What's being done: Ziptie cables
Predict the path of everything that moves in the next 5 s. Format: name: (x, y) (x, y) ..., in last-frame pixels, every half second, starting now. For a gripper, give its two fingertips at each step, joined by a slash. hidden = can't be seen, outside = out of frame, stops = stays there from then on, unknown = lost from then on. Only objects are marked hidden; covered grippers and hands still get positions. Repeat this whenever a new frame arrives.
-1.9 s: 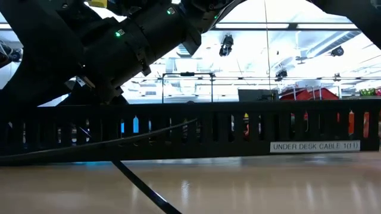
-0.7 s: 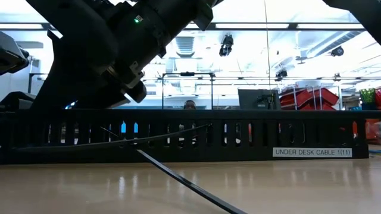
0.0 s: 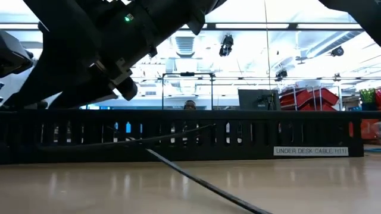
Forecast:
black zip tie: (127, 143) (145, 141) (143, 141) (140, 142) (132, 143) (131, 143) (135, 143) (146, 144) (151, 145) (150, 146) (145, 147)
black zip tie: (192, 178) (223, 180) (221, 180) (218, 181) (204, 178) (201, 178) (203, 178) (215, 177) (223, 176) (223, 176) (219, 177)
left gripper: (29, 125)/(8, 146) (37, 122)/(21, 146) (37, 122)/(21, 146) (36, 122)/(20, 146) (32, 123)/(15, 146) (31, 124)/(13, 146) (28, 124)/(11, 146) (23, 126)/(5, 147) (20, 127)/(3, 149) (19, 127)/(2, 149) (16, 127)/(1, 149)
right gripper: (0, 111)/(39, 119) (57, 101)/(79, 106) (58, 127)/(68, 128) (54, 131)/(63, 132) (35, 130)/(46, 132) (20, 128)/(30, 131) (17, 127)/(28, 130) (21, 128)/(31, 131) (20, 128)/(31, 131) (17, 128)/(28, 131) (16, 119)/(47, 119)

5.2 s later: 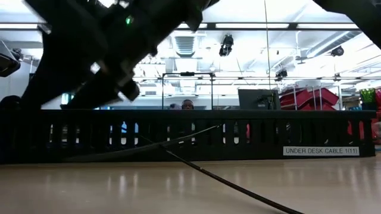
black zip tie: (143, 148) (130, 150) (116, 151) stops
black zip tie: (217, 178) (199, 179) (182, 180) stops
left gripper: (15, 128)/(0, 149) (22, 95)/(6, 110) (29, 62)/(12, 71) (81, 2)/(54, 27) (125, 8)/(95, 38) (112, 9)/(85, 37) (106, 22)/(82, 51) (101, 34)/(79, 65) (96, 44)/(77, 77) (94, 47)/(78, 79) (92, 51)/(78, 82)
right gripper: (15, 115)/(55, 115) (75, 60)/(88, 57) (135, 5)/(122, 0) (182, 16)/(217, 12) (238, 10)/(267, 29) (277, 6)/(303, 34) (283, 18)/(308, 47) (289, 29)/(314, 61) (294, 40)/(318, 73) (296, 48)/(320, 77) (297, 54)/(322, 80)

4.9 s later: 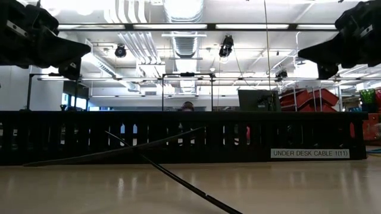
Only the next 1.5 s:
left gripper: (92, 49)/(78, 81) (93, 59)/(78, 86) (95, 70)/(78, 91) (95, 76)/(78, 95)

